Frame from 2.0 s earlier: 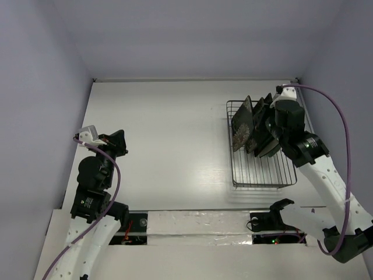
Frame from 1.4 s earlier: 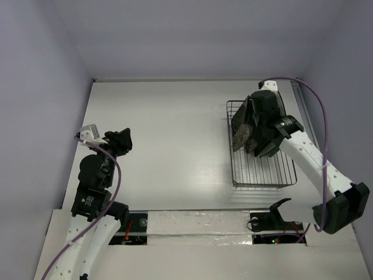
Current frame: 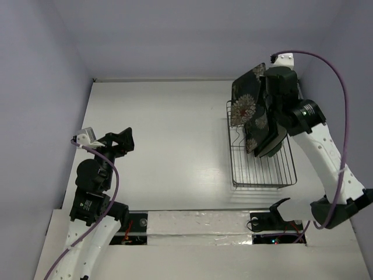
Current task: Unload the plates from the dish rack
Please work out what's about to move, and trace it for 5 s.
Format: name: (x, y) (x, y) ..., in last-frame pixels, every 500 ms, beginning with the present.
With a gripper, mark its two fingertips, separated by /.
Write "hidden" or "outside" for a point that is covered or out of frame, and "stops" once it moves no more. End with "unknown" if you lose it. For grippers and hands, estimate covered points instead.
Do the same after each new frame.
black floral square plate: (248, 95) (203, 105) (159, 119) (149, 125) stops
black floral square plate: (256, 125) (256, 125) (256, 125) (256, 125) (256, 125) (256, 125) (256, 125) (256, 125) (256, 125) (257, 117) (259, 108)
right gripper: (258, 100)/(262, 101) (216, 108)/(219, 110) (171, 117)/(173, 119) (160, 122)/(165, 126) (164, 122)/(172, 129) (204, 116)/(210, 121) (262, 120)/(274, 124) (260, 119)/(268, 121) (258, 118)/(262, 119) (264, 115)/(267, 116) (271, 111)/(274, 113)

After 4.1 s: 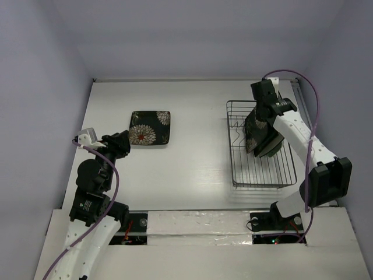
black floral square plate: (256, 125) (258, 116) (259, 106) (227, 103) (181, 107) (165, 116) (150, 125) stops
right gripper: (258, 118)/(261, 119) (265, 114)/(268, 116) (272, 111)/(275, 112) (244, 106)/(247, 109) (198, 106)/(201, 109) (181, 115)/(184, 118) (165, 124)/(167, 126) (159, 123)/(168, 129) (177, 119)/(181, 124) (234, 117)/(242, 121) (267, 116)/(276, 119)

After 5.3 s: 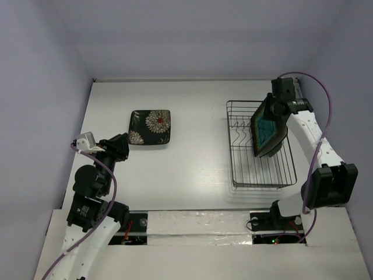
teal square plate with brown rim: (264, 125) (265, 127) (259, 104) (200, 106) (171, 114) (151, 122) (152, 124) stops
left gripper: (110, 139)/(127, 134) (110, 139)/(127, 134) (110, 139)/(128, 134) (114, 137)/(130, 133) (116, 136)/(131, 132) (117, 135)/(131, 132) (117, 135)/(131, 132) (116, 136)/(131, 133) (115, 136)/(129, 133) (108, 141)/(124, 135) (112, 129)/(129, 122)
right gripper: (265, 117)/(273, 118) (269, 119)/(272, 120) (268, 103)/(271, 105) (214, 103)/(217, 106) (185, 112)/(188, 115) (165, 120)/(167, 123) (160, 120)/(170, 126) (161, 122)/(173, 127) (164, 122)/(176, 125) (241, 110)/(251, 115) (270, 116)/(281, 120)

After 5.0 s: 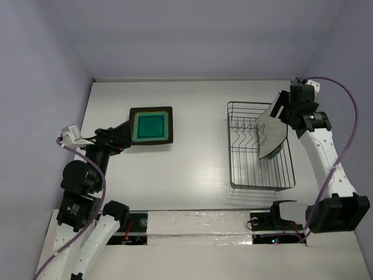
white square plate: (272, 126) (274, 123) (276, 120) (263, 114) (210, 114) (161, 115) (153, 115) (145, 115) (149, 123) stops
left gripper: (112, 128)/(129, 121) (109, 128)/(129, 121) (107, 129)/(131, 124) (109, 132)/(134, 129) (113, 135)/(132, 133) (112, 141)/(128, 136) (111, 141)/(127, 137) (111, 142)/(126, 137) stops
right gripper: (272, 116)/(283, 121) (275, 116)/(283, 119) (279, 114)/(284, 116) (270, 111)/(273, 112) (220, 111)/(223, 113) (172, 112)/(175, 115) (159, 110)/(168, 115) (147, 108)/(162, 115) (156, 122)/(169, 126) (179, 118)/(191, 121) (239, 116)/(250, 120)

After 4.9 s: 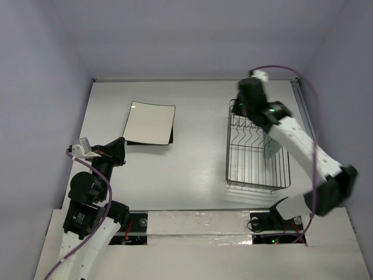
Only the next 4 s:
pale green oblong plate: (273, 133) (273, 133) (275, 128) (279, 117) (267, 98) (212, 128) (179, 162) (182, 170) (184, 172)
left gripper: (107, 145)/(124, 138) (113, 141)/(125, 138) (115, 140)/(126, 138) (114, 140)/(128, 137) (112, 140)/(131, 137) stops
right gripper: (233, 112)/(244, 116) (254, 128)/(266, 130) (267, 131)/(276, 132) (272, 121)/(278, 122) (267, 109)/(270, 111) (218, 139)/(221, 141) (187, 170)/(189, 173) (189, 179)/(191, 181) (180, 179)/(190, 183)

